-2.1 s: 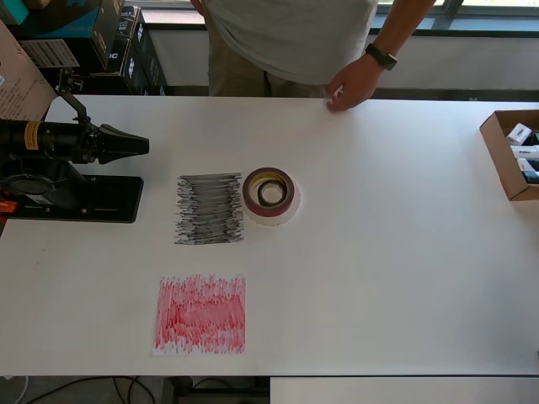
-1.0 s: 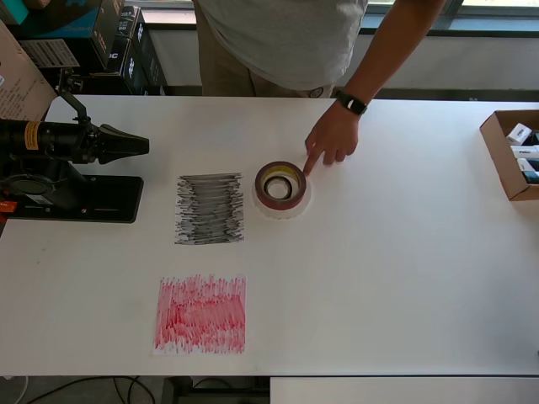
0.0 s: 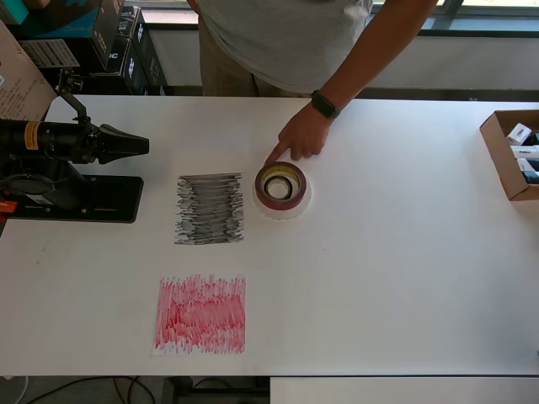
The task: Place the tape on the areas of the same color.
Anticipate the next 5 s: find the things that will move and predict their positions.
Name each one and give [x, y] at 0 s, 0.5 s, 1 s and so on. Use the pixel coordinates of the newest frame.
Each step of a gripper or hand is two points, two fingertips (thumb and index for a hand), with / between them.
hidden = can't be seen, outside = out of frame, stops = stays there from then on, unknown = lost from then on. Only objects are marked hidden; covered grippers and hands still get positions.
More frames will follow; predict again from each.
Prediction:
red tape roll: [280, 186] [293, 190] stops
small black tape roll: [278, 189] [290, 192] stops
white tape roll: [281, 194] [293, 198] stops
hand (with watch) on the right: [280, 139]/[265, 165] [299, 132]/[292, 155] [321, 94]/[326, 100] [374, 80]/[381, 82] [370, 83]/[376, 86] [365, 86]/[372, 90] [363, 88]/[369, 93] stops
hand (with bracelet) on the left: [200, 9]/[198, 14] [195, 9]/[194, 14] [192, 15]/[188, 20] [208, 34]/[205, 41] outside outside outside outside [215, 35]/[211, 43] stops
robot's right gripper: [148, 145]/[148, 145] [148, 145]/[148, 145] [148, 145]/[148, 145] [145, 141]/[145, 141] [125, 80]/[125, 80] outside [291, 88]/[291, 88] [296, 154]/[296, 154] [291, 190]/[291, 190] [286, 198]/[284, 204] [292, 193]/[290, 204]

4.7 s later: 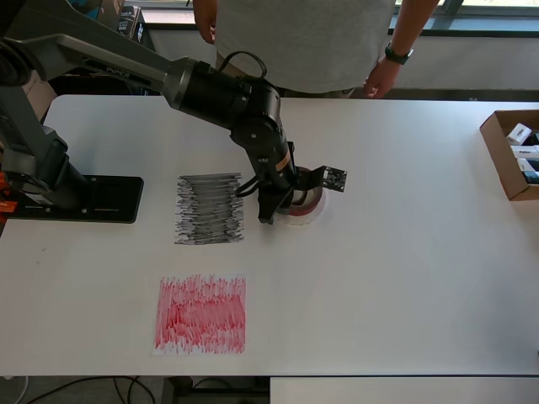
red tape roll: [296, 191] [296, 191] [296, 191] [292, 184] [289, 176] [257, 198] [172, 274] [110, 340] [143, 332] [167, 326] [184, 322]
robot's right gripper: [286, 196]/[285, 206] [293, 197]/[291, 208] [290, 202]/[288, 212] [289, 206]/[288, 213] [290, 200]/[289, 204] [260, 203]/[258, 208] [149, 294]/[144, 300] [75, 366]/[68, 371] [105, 370]/[98, 375] [160, 338]/[155, 343] [174, 338]/[170, 343]

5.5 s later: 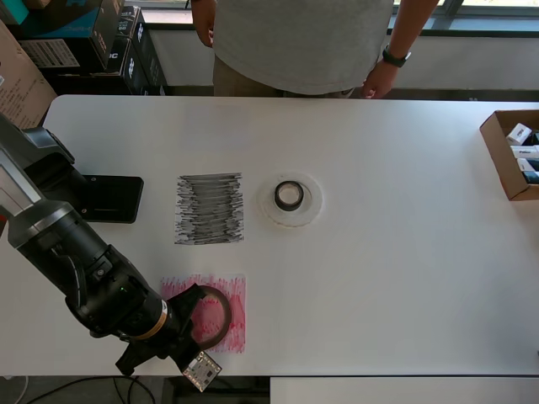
red tape roll: [200, 318] [205, 312] stops
hand (with watch) on the right: [363, 93]/[369, 97] [366, 93]/[371, 97] [367, 93]/[373, 98] [368, 93]/[374, 98] [366, 93]/[372, 97] [368, 93]/[373, 97] [369, 93]/[375, 98] [370, 93]/[376, 98] [368, 85]/[374, 90] [367, 80]/[372, 86] outside
robot's right gripper: [185, 336]/[181, 341] [191, 328]/[187, 333] [194, 325]/[190, 331] [196, 323]/[186, 336] [161, 332]/[147, 347] [202, 253]/[192, 269] [260, 153]/[259, 166] [278, 139]/[278, 151] [276, 159]/[276, 170] [293, 166]/[292, 176] [290, 173]/[289, 184]

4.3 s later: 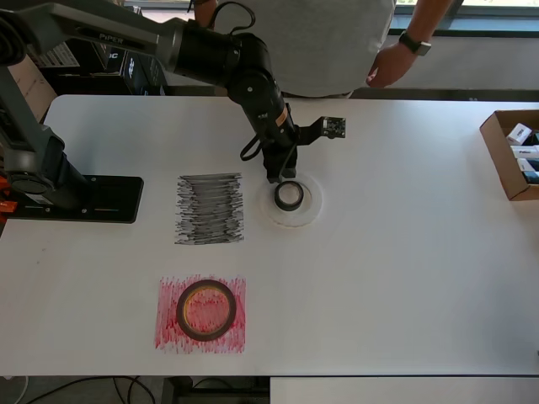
small black tape roll: [289, 195] [289, 195] [289, 195] [289, 196] [289, 198] [289, 200] [293, 195] [277, 189] [241, 201] [230, 204] [220, 206]
hand (with watch) on the right: [367, 80]/[372, 86] outside outside outside outside [418, 74]/[422, 90] [373, 85]/[381, 89] [371, 88]/[374, 93] [369, 90]/[375, 94] [361, 81]/[367, 86] [353, 73]/[359, 77]
robot's right gripper: [291, 160]/[291, 170] [291, 170]/[290, 181] [297, 175]/[296, 185] [296, 176]/[296, 186] [292, 182]/[292, 192] [292, 186]/[292, 189] [297, 180]/[297, 183] [282, 170]/[281, 173] [244, 183]/[244, 186] [218, 191]/[218, 194] [210, 194]/[210, 197]

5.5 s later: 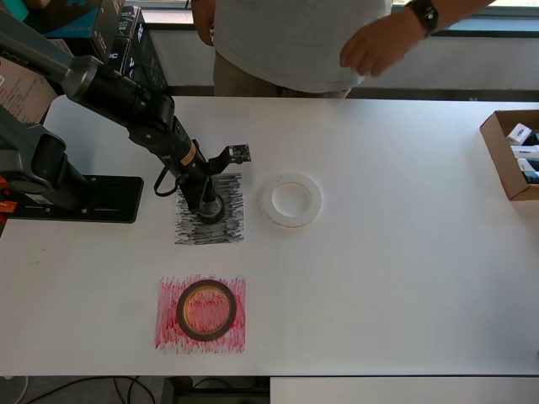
white tape roll: [291, 200] [291, 200] [291, 200] [291, 200] [291, 200] [291, 200] [291, 200] [291, 200] [291, 200] [288, 201] [291, 182]
hand (with watch) on the right: [344, 64]/[351, 68] [356, 79]/[362, 84] [364, 89]/[370, 94] [366, 91]/[371, 96] [366, 92]/[371, 97] [363, 91]/[369, 96] [362, 90]/[368, 95] [364, 91]/[370, 96] [364, 91]/[369, 96] [362, 92]/[368, 97] [356, 87]/[362, 92]
hand (with bracelet) on the left: [213, 37]/[212, 45] [213, 37]/[213, 46] [213, 38]/[213, 47] [214, 39]/[213, 48] [213, 39]/[212, 47] [212, 39]/[211, 47] [211, 39]/[211, 48] [211, 39]/[211, 48] [211, 39]/[211, 47] [211, 27]/[210, 34] [203, 21]/[201, 28]
robot's right gripper: [210, 192]/[210, 195] [210, 190]/[211, 196] [223, 181]/[224, 189] [266, 161]/[266, 170] [306, 196]/[303, 205] [299, 200]/[296, 212] [289, 203]/[287, 217] [285, 206]/[282, 219] [282, 212]/[279, 225] [281, 215]/[280, 222] [286, 207]/[285, 214]

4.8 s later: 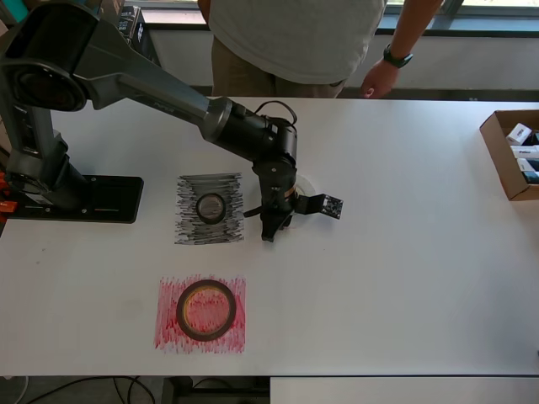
white tape roll: [287, 201] [296, 153] [264, 93] [244, 105] [223, 116] [212, 124] [212, 127] [211, 128] [214, 128] [216, 130] [222, 130]
hand (with watch) on the right: [360, 92]/[366, 97] [349, 79]/[355, 85] [332, 53]/[338, 60] [340, 59]/[346, 65] [348, 65]/[354, 71] [354, 70]/[359, 76] [353, 73]/[359, 79] [352, 75]/[358, 81] stops
hand (with bracelet) on the left: [210, 19]/[208, 25] [194, 24]/[191, 32] outside outside outside [226, 71]/[219, 82] [224, 63]/[219, 71] [220, 56]/[213, 67] [214, 53]/[207, 64] [209, 52]/[202, 63] [196, 54]/[191, 63]
robot's right gripper: [282, 215]/[280, 221] [291, 169]/[292, 176] [268, 105]/[271, 110] [230, 101]/[234, 105] [216, 131]/[219, 136] [217, 135]/[220, 139] [217, 137]/[221, 142] [220, 136]/[223, 140] [220, 136]/[223, 140] [218, 133]/[224, 143] [229, 119]/[236, 129]

